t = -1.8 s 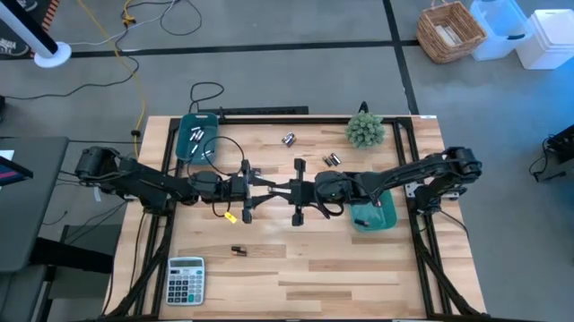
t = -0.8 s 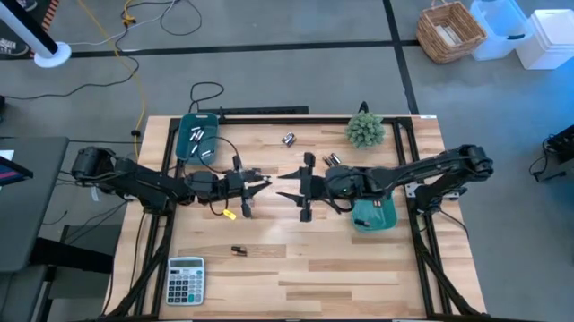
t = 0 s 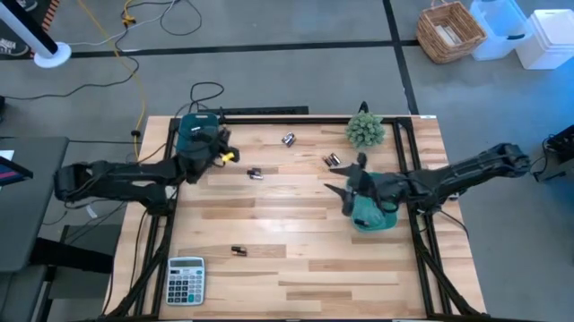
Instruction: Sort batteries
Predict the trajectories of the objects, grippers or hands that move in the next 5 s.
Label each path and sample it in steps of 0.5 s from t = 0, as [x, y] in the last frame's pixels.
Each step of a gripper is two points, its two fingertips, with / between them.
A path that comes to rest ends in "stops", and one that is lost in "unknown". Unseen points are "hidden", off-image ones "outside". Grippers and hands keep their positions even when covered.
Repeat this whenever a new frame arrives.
robot's left gripper: [229, 130]/[231, 131] [207, 129]/[210, 130] [216, 134]/[226, 138] [244, 169]/[247, 179] [243, 207]/[243, 217] [235, 236]/[234, 246] [239, 243]/[239, 253] [239, 241]/[239, 251] [237, 232]/[237, 242] stops
robot's right gripper: [324, 184]/[329, 170] [335, 190]/[340, 176] [335, 190]/[340, 176] [335, 182]/[340, 169] stops

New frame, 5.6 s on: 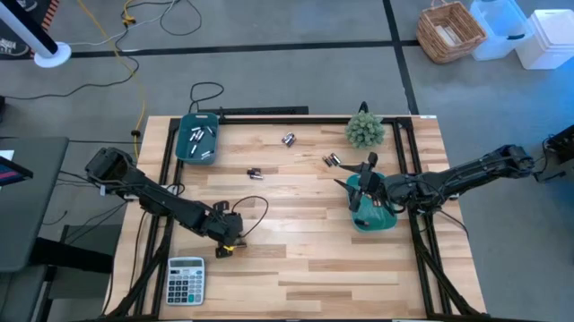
black and copper battery: hidden [248, 236] [256, 230] [263, 226] [266, 225] [270, 223] [279, 222] [305, 208] [325, 187] [353, 186] [365, 196]
robot's left gripper: [236, 227]/[236, 236] [240, 227]/[240, 233] [255, 219]/[251, 233] [265, 218]/[259, 231] [267, 222]/[264, 230] [266, 224]/[265, 226] [279, 222]/[278, 224] [305, 208]/[304, 211] [324, 186]/[324, 189] [361, 184]/[361, 187] [365, 189]/[365, 198]
robot's right gripper: [334, 179]/[339, 166] [334, 179]/[340, 166] [334, 179]/[339, 166] [334, 179]/[339, 166] [334, 179]/[339, 166] [334, 179]/[339, 166] [334, 179]/[339, 166] [336, 178]/[341, 164] [357, 175]/[362, 158] [367, 174]/[372, 156] [366, 175]/[371, 157]

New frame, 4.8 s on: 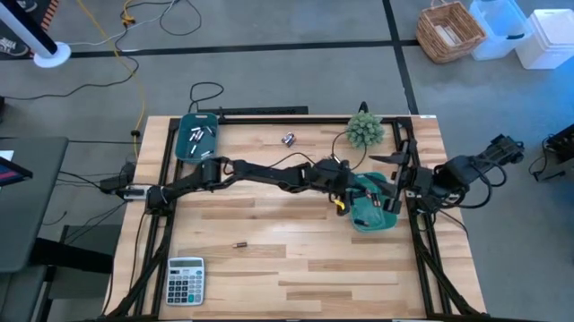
silver battery: hidden [257, 177] hidden hidden [257, 177] [257, 177] [257, 177] [257, 177] [255, 178] [254, 179] [239, 172]
robot's left gripper: [366, 189]/[367, 195] [365, 181]/[365, 193] [328, 168]/[329, 176] [269, 165]/[272, 171] [242, 167]/[244, 173] [231, 165]/[233, 171] [230, 165]/[232, 171] [230, 165]/[232, 171] [230, 165]/[232, 171] [230, 165]/[232, 171] [227, 161]/[231, 167]
robot's right gripper: [366, 175]/[371, 157] [365, 174]/[370, 156] [360, 174]/[365, 157] [313, 183]/[316, 167] [262, 193]/[263, 178] [251, 185]/[252, 173] [254, 186]/[256, 175] [257, 187]/[259, 176] [260, 181]/[261, 177] [258, 185]/[258, 184] [247, 178]/[247, 177]

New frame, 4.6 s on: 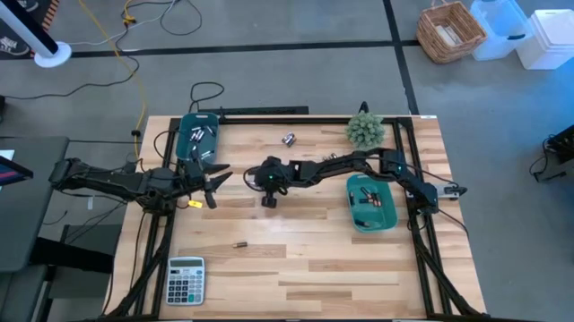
silver battery: [253, 178] [236, 170] [229, 142] [221, 140] [215, 138] stops
robot's left gripper: [230, 165]/[232, 171] [227, 160]/[230, 167] [219, 154]/[223, 161] [213, 149]/[219, 155] [203, 143]/[210, 147] [200, 140]/[207, 144] [203, 136]/[210, 139] [202, 137]/[209, 139] [202, 133]/[209, 135] [206, 134]/[212, 136] [207, 133]/[211, 134]
robot's right gripper: [256, 185]/[257, 184] [242, 173]/[242, 172] [233, 144]/[233, 143] [224, 144]/[224, 143] [216, 139]/[217, 138] stops

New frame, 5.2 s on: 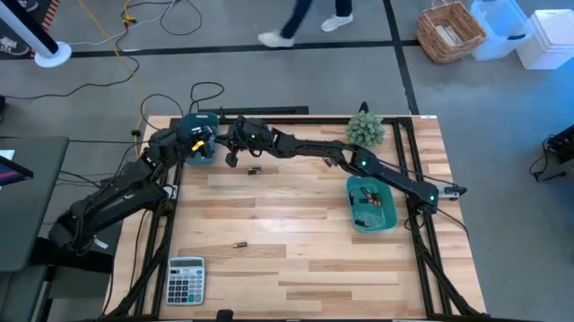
silver battery: [213, 138] [213, 138] [212, 138] [210, 139] [207, 138] hidden hidden hidden [196, 147] stops
robot's left gripper: [210, 133]/[212, 134] [212, 132]/[213, 133] [209, 130]/[211, 131] [204, 131]/[206, 132] [199, 133]/[207, 135] [201, 133]/[208, 136] [216, 141]/[221, 147] [232, 163]/[235, 172] [236, 207]/[234, 217] [236, 232]/[234, 242] [239, 242]/[238, 252]
robot's right gripper: [215, 140]/[215, 139] [215, 140]/[215, 139] [215, 142]/[216, 138] [214, 151]/[216, 144] [216, 159]/[218, 152] [217, 149]/[219, 141] [262, 152]/[264, 144] [264, 183]/[263, 175] [264, 181]/[264, 173] [266, 166]/[267, 158] [269, 166]/[270, 158]

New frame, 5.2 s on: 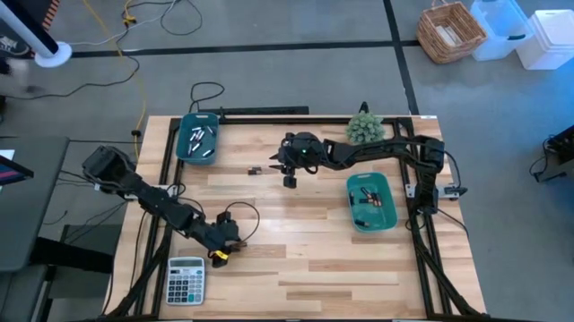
black and copper battery: [239, 245] [240, 244] [254, 230] [279, 210] [323, 196] [353, 195] [364, 197] stops
robot's left gripper: [240, 240]/[239, 250] [239, 239]/[239, 241] [252, 229]/[252, 231] [274, 207]/[274, 209] [328, 191]/[328, 193] [359, 198]/[359, 200] [360, 191]/[359, 202] [351, 170]/[350, 181] [305, 150]/[306, 159] [265, 139]/[268, 147] [257, 136]/[261, 144]
robot's right gripper: [269, 167]/[269, 159] [270, 168]/[270, 159] [291, 153]/[291, 144] [313, 145]/[313, 134] [333, 139]/[334, 128] [344, 140]/[345, 129] [343, 142]/[344, 131] [344, 135]/[345, 124] [327, 139]/[328, 129] [319, 152]/[322, 146] [322, 165]/[325, 156]

